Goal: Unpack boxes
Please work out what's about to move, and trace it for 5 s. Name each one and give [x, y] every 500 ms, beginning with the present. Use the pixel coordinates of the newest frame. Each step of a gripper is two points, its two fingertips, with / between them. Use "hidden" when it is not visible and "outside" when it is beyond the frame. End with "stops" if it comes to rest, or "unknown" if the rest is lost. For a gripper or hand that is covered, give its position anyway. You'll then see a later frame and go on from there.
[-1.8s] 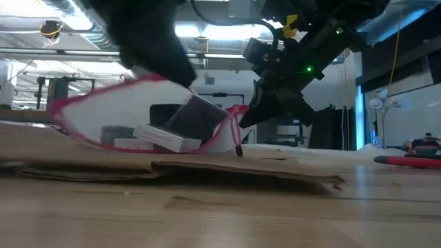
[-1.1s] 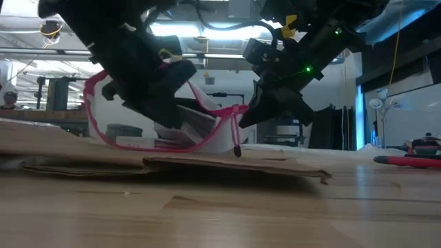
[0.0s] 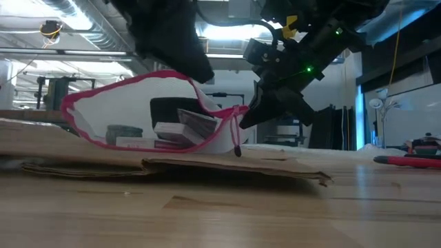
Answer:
white mesh pouch with pink zipper: [153, 114] [153, 114] [153, 116] [160, 118] [165, 120] [166, 120] [166, 120] [167, 120] [169, 119] [172, 110] [185, 107]
flattened cardboard box: [146, 157] [146, 157] [146, 156] [148, 154] [150, 153] [154, 153] [159, 153] [160, 154] [166, 153] [191, 147] [201, 146]
dark purple flat box: [197, 124] [197, 124] [196, 125] [196, 127] [196, 128] [198, 129] [199, 130] [200, 130] [202, 129] [207, 125] [223, 122]
small white box: [178, 134] [178, 134] [178, 134] [179, 134] [180, 134] [182, 135] [183, 135] [184, 132] [184, 127] [186, 124] [198, 123]
robot's left gripper: [206, 89]/[211, 87] [214, 92]/[220, 91] [203, 124]/[208, 128] [206, 119]/[211, 123] [215, 109]/[224, 107] [225, 127]/[239, 124] [234, 130]/[236, 130] [197, 118]/[197, 118] [153, 113]/[153, 113] [131, 103]/[131, 103] [106, 86]/[106, 86]
robot's right gripper: [243, 126]/[243, 126] [243, 127]/[243, 127] [243, 126]/[243, 126] [242, 126]/[242, 126] [242, 126]/[242, 126] [242, 126]/[242, 126] [243, 126]/[243, 126] [245, 126]/[245, 126] [251, 127]/[251, 127] [262, 105]/[262, 105] [280, 86]/[280, 86]

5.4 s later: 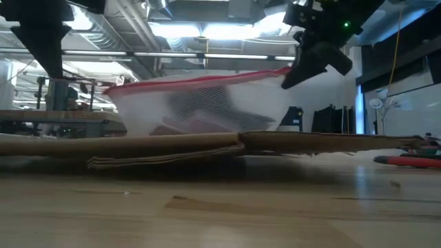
white mesh pouch with pink zipper: [196, 104] [171, 106] [158, 114] [157, 117] [153, 129] [156, 130] stops
flattened cardboard box: [210, 145] [205, 145] [200, 151] [198, 154] [179, 161] [157, 161] [152, 158] [178, 165] [204, 158] stops
dark purple flat box: [238, 119] [214, 126] [203, 136] [203, 140] hidden hidden hidden hidden hidden hidden hidden
small white box: [208, 122] [183, 127] [170, 136] [169, 139] hidden hidden hidden hidden hidden hidden hidden
robot's left gripper: [59, 88]/[59, 88] [64, 80]/[64, 80] [80, 67]/[80, 66] [133, 43]/[137, 40] [111, 140]/[110, 141] [121, 98]/[120, 97] [85, 134]/[78, 131] [66, 164]/[59, 160] [81, 121]/[70, 109] [154, 58]/[153, 56] [138, 62]/[138, 62]
robot's right gripper: [285, 88]/[285, 88] [258, 80]/[258, 80] [250, 105]/[249, 103] [242, 36]/[245, 45] [208, 125]/[212, 127] [214, 89]/[217, 93] [287, 118]/[285, 121] [288, 158]/[288, 154] [279, 128]/[279, 126] [270, 48]/[269, 55] [290, 59]/[290, 60]

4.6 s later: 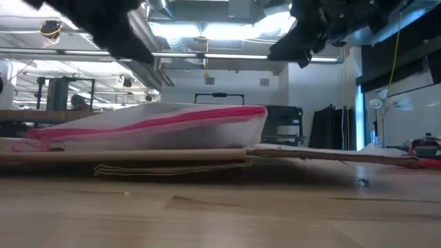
robot's left gripper: [153, 66]/[153, 65] [135, 62]/[135, 62] [130, 61]/[130, 61] [126, 59]/[126, 59] [119, 61]/[119, 61] stops
robot's right gripper: [271, 50]/[269, 58] [294, 56]/[294, 57] [314, 55]/[314, 56] [331, 59]/[331, 60] [343, 61]/[342, 62] [340, 70]/[340, 72] stops

